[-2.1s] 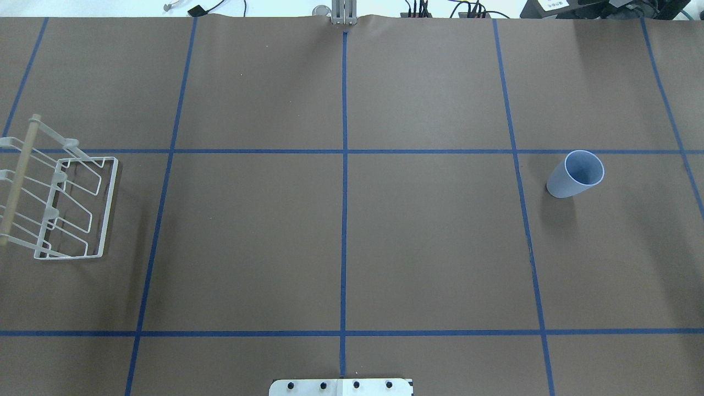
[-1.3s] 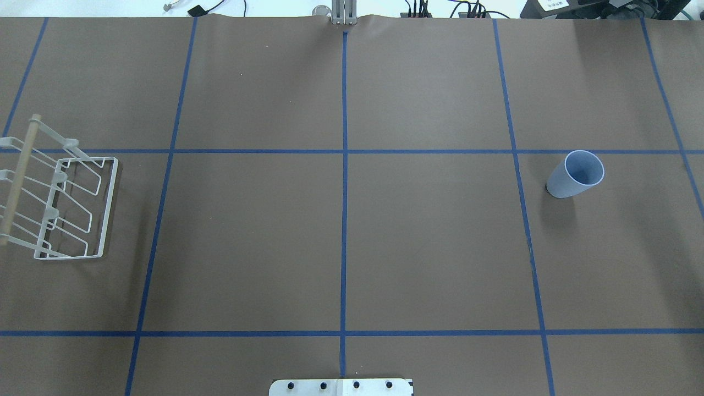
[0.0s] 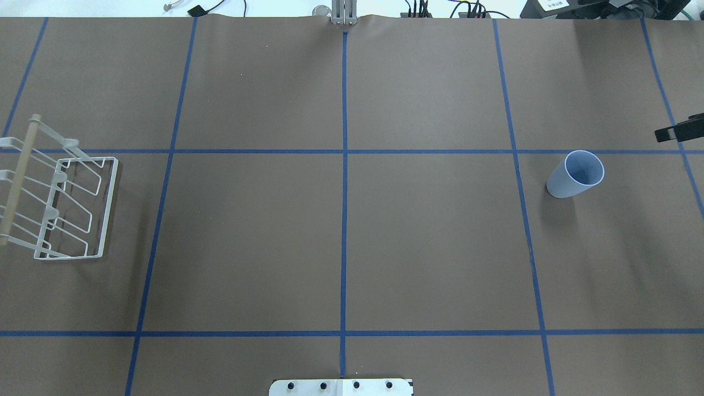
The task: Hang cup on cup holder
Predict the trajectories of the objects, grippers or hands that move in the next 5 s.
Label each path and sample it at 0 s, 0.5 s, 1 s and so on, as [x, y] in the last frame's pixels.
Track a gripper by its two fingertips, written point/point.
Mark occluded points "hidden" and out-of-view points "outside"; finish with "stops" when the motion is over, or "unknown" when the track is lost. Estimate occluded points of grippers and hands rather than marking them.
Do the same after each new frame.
light blue cup: [575, 175] [575, 175] [575, 175] [572, 175] [569, 164] [565, 131] [533, 97] [494, 79] [457, 88] [415, 105] [386, 122]
robot's left gripper: outside outside outside outside outside outside outside outside outside [35, 77]/[44, 57] [111, 86]/[107, 50]
robot's right gripper: [657, 137]/[688, 124] [596, 149]/[631, 134] [583, 164]/[616, 150] [580, 169]/[597, 161] [591, 157]/[592, 157] [588, 119]/[589, 119] [558, 85]/[559, 84] [522, 72]/[523, 72] [492, 81]/[493, 82] [447, 106]/[448, 106] [419, 128]/[419, 128]

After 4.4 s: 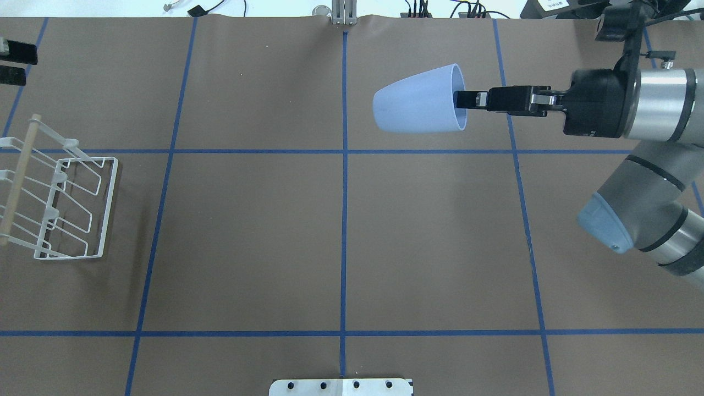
light blue cup: [421, 101] [392, 118] [363, 136] [347, 155] [333, 164] [309, 157] [286, 149] [271, 146] [259, 153] [255, 163] [250, 172]
robot's left gripper: [20, 74]/[31, 55] [99, 86]/[98, 54] [131, 90]/[116, 41] [159, 101]/[133, 41] [179, 122]/[147, 57] [198, 149]/[172, 90] [211, 172]/[190, 116] [216, 179]/[196, 124] [224, 190]/[206, 138] stops
robot's right gripper: [457, 100]/[457, 100] [423, 124]/[423, 124] [401, 138]/[401, 138] [383, 159]/[383, 160] [370, 169]/[369, 169] [346, 163]/[346, 163] [329, 156]/[329, 156] [314, 152]/[314, 152] [305, 161]/[305, 161] [295, 182]/[296, 182] [294, 183]/[294, 183]

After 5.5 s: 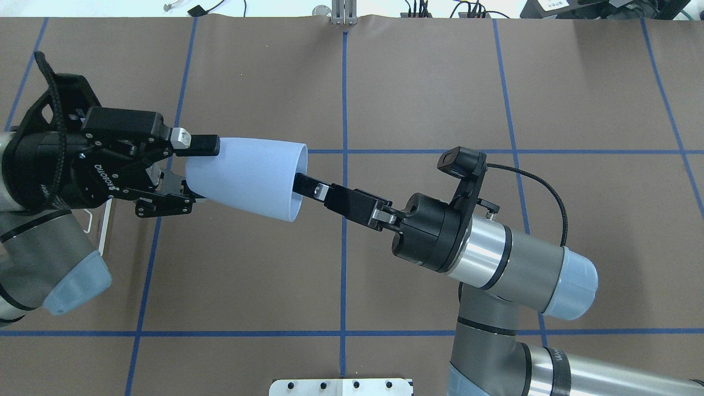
light blue cup: [249, 176] [248, 176] [247, 175] [237, 161] [203, 131] [149, 111] [93, 100] [55, 108] [40, 113] [44, 117] [57, 127]
robot's left gripper: [229, 188]/[215, 144] [231, 185]/[218, 147] [230, 185]/[217, 146] [223, 178]/[209, 139] [189, 142]/[175, 104] [142, 118]/[144, 91] [64, 91]/[73, 72] [28, 101]/[44, 92] [5, 100]/[28, 99] [6, 90]/[40, 94] [23, 100]/[59, 106]
robot's right gripper: [294, 181]/[295, 181] [296, 176]/[300, 176] [342, 145]/[349, 150] [399, 86]/[420, 100] [513, 64]/[544, 73] [640, 93]/[679, 86] outside outside outside outside outside

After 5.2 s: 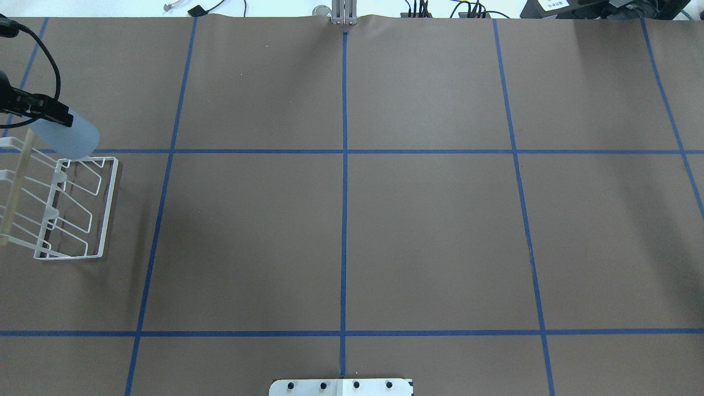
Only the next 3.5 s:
light blue cup: [64, 132] [75, 142] [85, 146] stops
robot's left gripper: [35, 112]/[70, 119] [46, 123]/[79, 129] [64, 132]/[95, 138] [63, 123]/[104, 133] outside/[43, 98] outside outside outside

